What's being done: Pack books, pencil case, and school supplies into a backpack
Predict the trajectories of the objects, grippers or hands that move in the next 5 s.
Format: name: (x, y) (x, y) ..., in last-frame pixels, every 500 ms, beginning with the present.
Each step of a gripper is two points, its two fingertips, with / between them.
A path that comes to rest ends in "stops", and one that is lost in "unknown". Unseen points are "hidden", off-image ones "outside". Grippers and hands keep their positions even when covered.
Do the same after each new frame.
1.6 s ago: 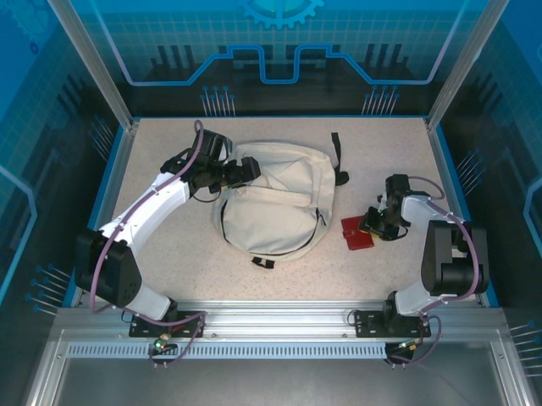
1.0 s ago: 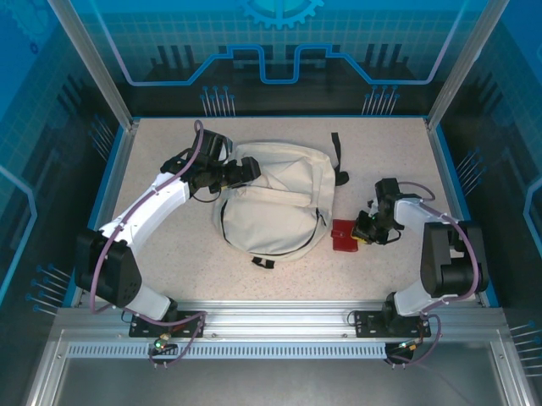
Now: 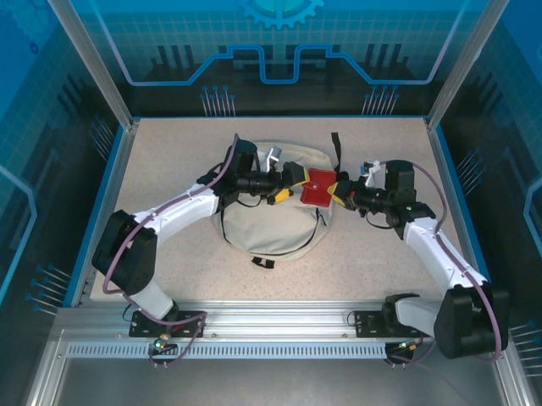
red wallet: (318, 187) (313, 181) (308, 176) (308, 177) (313, 183) (308, 191) (314, 198) (321, 206) (318, 209) (315, 210) (306, 213)
cream backpack: (274, 200) (274, 200) (274, 200) (274, 200) (274, 200) (274, 201) (279, 207) (282, 211) stops
robot's left gripper: (291, 187)/(307, 172) (302, 176)/(308, 169) (303, 169)/(305, 166) (299, 170)/(304, 162) (235, 176)/(254, 165) (228, 187)/(241, 181) (235, 212)/(246, 204) (239, 196)/(253, 187) (268, 198)/(282, 190) (268, 190)/(276, 186) (270, 181)/(271, 181)
robot's right gripper: (331, 190)/(331, 190) (320, 183)/(320, 184) (313, 172)/(316, 178) (311, 174)/(311, 175) (320, 183)/(320, 184) (311, 191)/(312, 191) (321, 200)/(322, 200) (326, 205)/(327, 206) (324, 209)/(324, 210) (320, 209)/(321, 210) (309, 214)/(310, 215)

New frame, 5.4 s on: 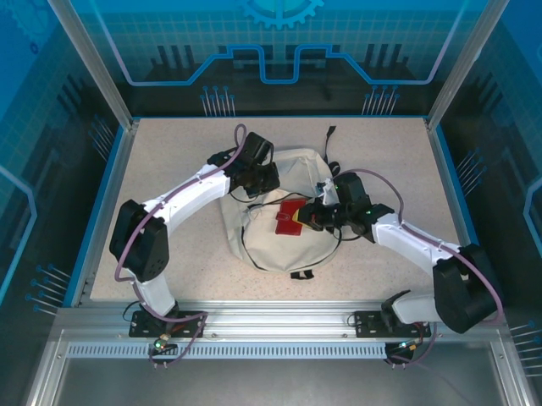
red wallet: (290, 217) (294, 200) (292, 200) (290, 199) (289, 196) (289, 197) (286, 195) hidden hidden hidden hidden
robot's left gripper: (270, 180)/(271, 180) (271, 180)/(271, 180) (270, 179)/(270, 178) (270, 180)/(271, 179) (271, 178)/(272, 178) (270, 180)/(271, 179) (270, 180)/(271, 180) (270, 180)/(271, 180) (229, 183)/(245, 170) (183, 212)/(204, 191) (177, 216)/(198, 194)
robot's right gripper: (296, 217)/(297, 217) (300, 200)/(301, 200) (290, 190)/(293, 197) (297, 200)/(298, 201) (290, 189)/(292, 195) (298, 200)/(301, 204) (293, 202)/(295, 204) (283, 194)/(284, 195) (284, 203)/(292, 207) (243, 198)/(258, 191) (248, 205)/(258, 196)

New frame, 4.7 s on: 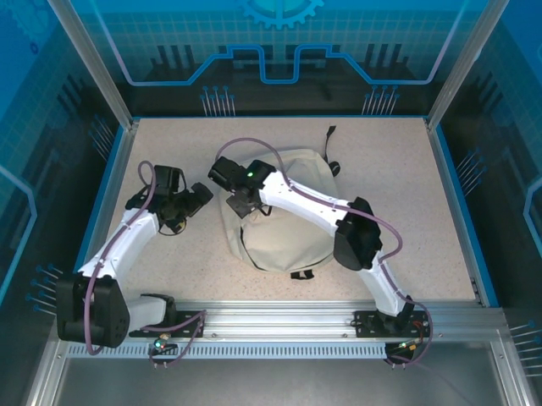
cream backpack: (282, 211) (282, 211) (282, 211) (285, 211) (285, 211) (286, 210) (282, 207) (277, 203) (272, 200) stops
robot's left gripper: (178, 216)/(199, 195) (177, 216)/(198, 194) (178, 216)/(199, 194) (208, 209)/(222, 191) (246, 207)/(251, 199) (251, 202)/(252, 202) (243, 204)/(243, 203) (239, 205)/(240, 204) (227, 179)/(231, 176) (169, 166)/(194, 148) (134, 209)/(161, 190)
robot's right gripper: (243, 204)/(255, 195) (253, 204)/(260, 197) (259, 201)/(260, 200) (268, 190)/(268, 190) (269, 190)/(269, 190) (273, 189)/(273, 189) (300, 184)/(300, 184) (327, 187)/(327, 187) (308, 176)/(313, 177) (356, 155)/(388, 164) (395, 190)/(425, 203)

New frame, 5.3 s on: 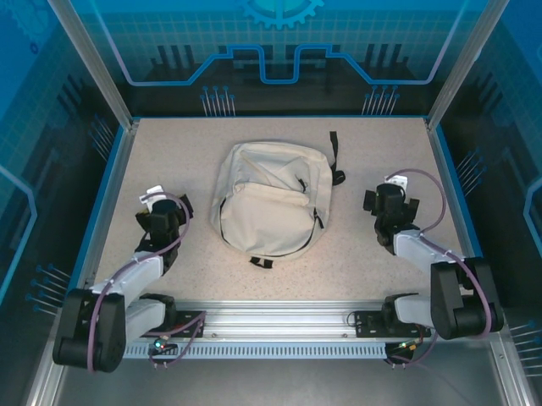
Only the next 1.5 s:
robot's left gripper: (142, 211)/(169, 196) (161, 195)/(190, 187) (163, 191)/(191, 183) (166, 191)/(194, 184)
robot's right gripper: (379, 193)/(410, 201) (358, 190)/(388, 191) stops

